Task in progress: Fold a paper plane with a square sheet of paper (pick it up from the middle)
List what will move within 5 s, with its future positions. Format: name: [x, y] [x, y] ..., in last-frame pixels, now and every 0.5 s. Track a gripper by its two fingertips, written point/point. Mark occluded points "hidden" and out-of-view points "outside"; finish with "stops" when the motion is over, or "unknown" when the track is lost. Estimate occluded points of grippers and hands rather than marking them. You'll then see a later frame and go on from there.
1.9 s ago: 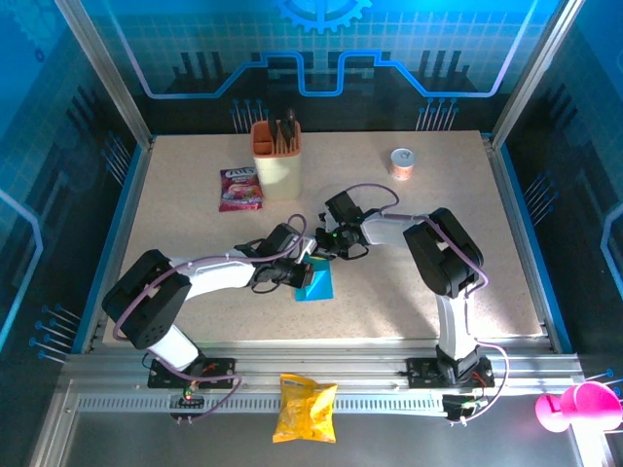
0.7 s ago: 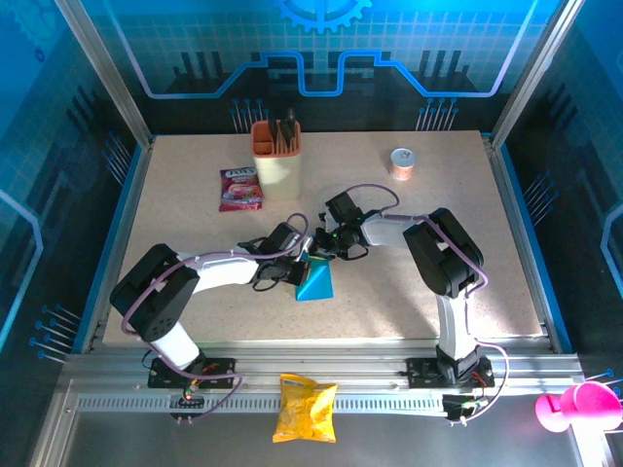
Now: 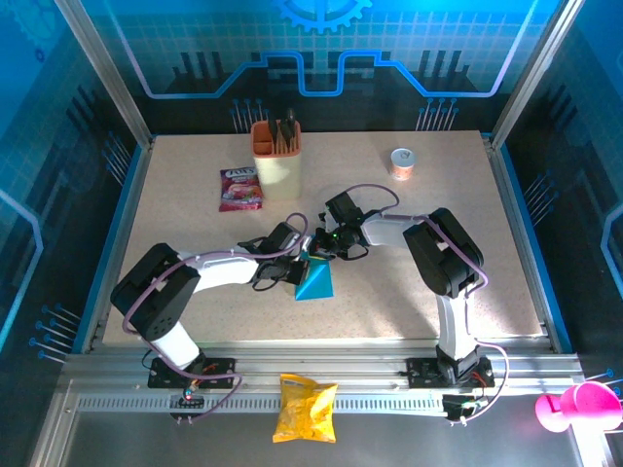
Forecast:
robot's left gripper: [303, 272]/[303, 272] [302, 273]/[303, 273] [303, 273]/[303, 273] [302, 273]/[303, 273] [302, 273]/[302, 273] [299, 273]/[300, 273] [297, 267]/[299, 267] [310, 286]/[310, 286] [307, 289]/[307, 289] [304, 294]/[304, 294] [305, 294]/[306, 294]
robot's right gripper: [311, 256]/[312, 256] [311, 256]/[311, 256] [314, 251]/[314, 252] [322, 257]/[322, 257] [313, 268]/[313, 268] [312, 274]/[312, 274] [311, 274]/[312, 274] [311, 274]/[312, 274] [311, 274]/[312, 274] [310, 275]/[311, 275] [315, 266]/[315, 266]

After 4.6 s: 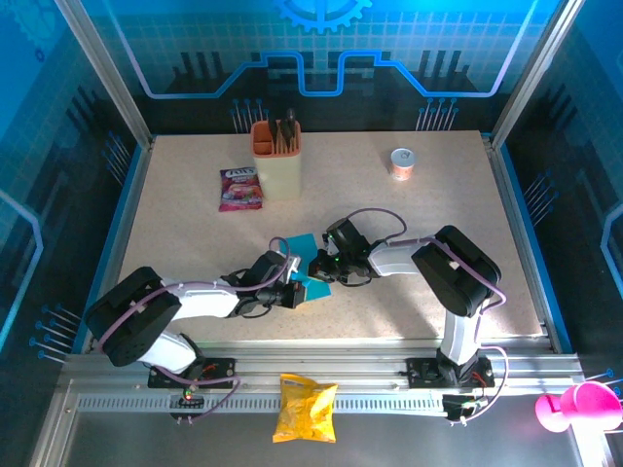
blue folded paper: [306, 269] [307, 268] [308, 268] [310, 267] [312, 266] [312, 266] [312, 267] [314, 264] [317, 263] stops
robot's left gripper: [303, 294]/[304, 294] [306, 294]/[306, 294] [307, 294]/[307, 294] [307, 293]/[308, 293] [308, 292]/[308, 292] [308, 292]/[308, 292] [306, 294]/[306, 294] [294, 308]/[294, 308] [307, 283]/[307, 283] [307, 292]/[307, 292] [292, 299]/[292, 299]
robot's right gripper: [310, 275]/[311, 275] [314, 265]/[315, 266] [307, 283]/[307, 283] [319, 268]/[319, 268] [341, 253]/[342, 253] [313, 271]/[314, 271] [313, 274]/[314, 274] [315, 272]/[316, 273] stops

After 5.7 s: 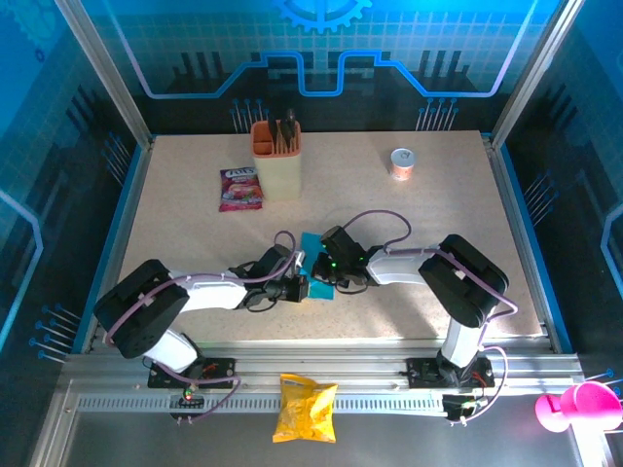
blue folded paper: [317, 266] [321, 265] [320, 270] [322, 275] stops
robot's left gripper: [306, 288]/[306, 288] [308, 289]/[309, 289] [307, 294]/[308, 294] [311, 301]/[311, 301] [305, 292]/[308, 292] [314, 268]/[314, 268] [315, 278]/[315, 278] stops
robot's right gripper: [316, 276]/[316, 276] [325, 269]/[326, 269] [343, 261]/[344, 261] [325, 271]/[326, 271] [329, 280]/[329, 280] [328, 279]/[328, 279] [328, 279]/[328, 279] [328, 279]/[328, 279] [328, 274]/[335, 275] [337, 292]/[346, 294] [334, 292]/[343, 293]

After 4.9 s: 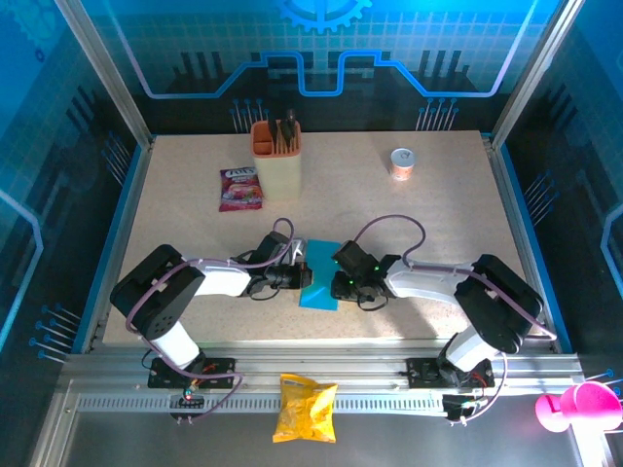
blue folded paper: [320, 275] [321, 275] [321, 274] [321, 273] [321, 273] [320, 271] [320, 271] [324, 274] [372, 238] [383, 247] [343, 273]
robot's left gripper: [311, 278]/[311, 278] [311, 278]/[311, 278] [311, 278]/[311, 278] [311, 278]/[312, 278] [311, 278]/[311, 278] [311, 278]/[312, 278] [312, 278]/[312, 278] [309, 277]/[310, 277] [293, 262]/[293, 262] [272, 262]/[273, 262] [257, 264]/[259, 263]
robot's right gripper: [335, 292]/[344, 293] [328, 290]/[339, 292] [326, 289]/[337, 291] [325, 286]/[336, 289] [322, 282]/[333, 286] [313, 269]/[324, 273] [320, 269]/[330, 272] [330, 275]/[331, 275] [370, 239]/[371, 239] [386, 247]/[386, 247] [325, 284]/[340, 277]

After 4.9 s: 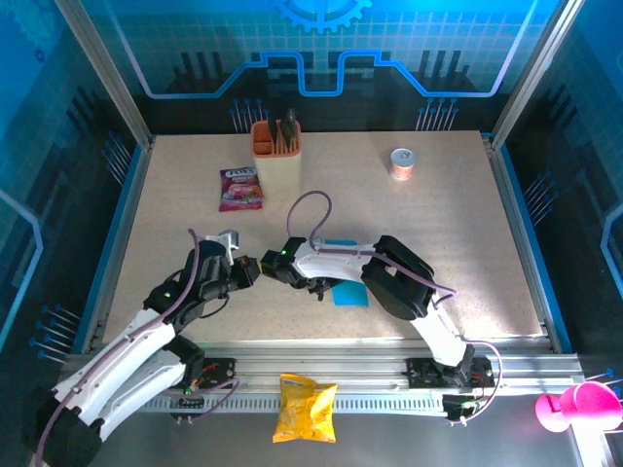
blue folded paper: [346, 272] [334, 274] [322, 276] [311, 277] [306, 283] [308, 284] [311, 285] [310, 283] stops
robot's left gripper: [258, 265]/[259, 265] [254, 264]/[268, 260] [264, 264]/[281, 260] [272, 268]/[292, 264] [277, 270]/[297, 266] [282, 269]/[301, 266] [283, 272]/[303, 268] [288, 283]/[308, 278] [284, 293]/[304, 287] [286, 293]/[307, 288] [293, 291]/[313, 286]
robot's right gripper: [334, 278]/[342, 274] [332, 270]/[341, 270] [352, 279]/[352, 279] [319, 282]/[319, 282] [313, 288]/[314, 288] [320, 291]/[320, 291] [326, 298]/[326, 298] [322, 296]/[322, 296] stops

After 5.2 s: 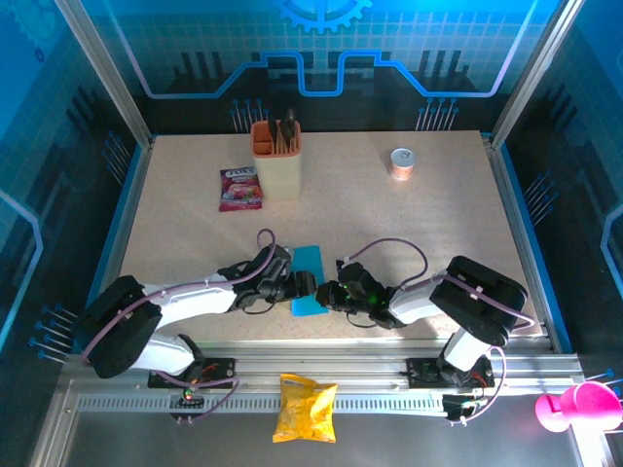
robot's left gripper: [292, 291]/[313, 286] [290, 291]/[308, 287] [294, 291]/[301, 290] [300, 292]/[300, 292] [302, 292]/[302, 292] [300, 292]/[300, 292] [302, 292]/[302, 292] [302, 293]/[302, 293] [285, 287]/[296, 282] [297, 259]/[303, 257] [304, 275]/[304, 274]
robot's right gripper: [318, 295]/[319, 295] [318, 295]/[319, 295] [319, 296]/[320, 296] [325, 289]/[331, 288] [303, 322]/[319, 310] [294, 319]/[314, 304] [299, 317]/[315, 306] [311, 311]/[311, 310] [309, 310]/[309, 310] [307, 314]/[307, 314] [300, 312]/[301, 312]

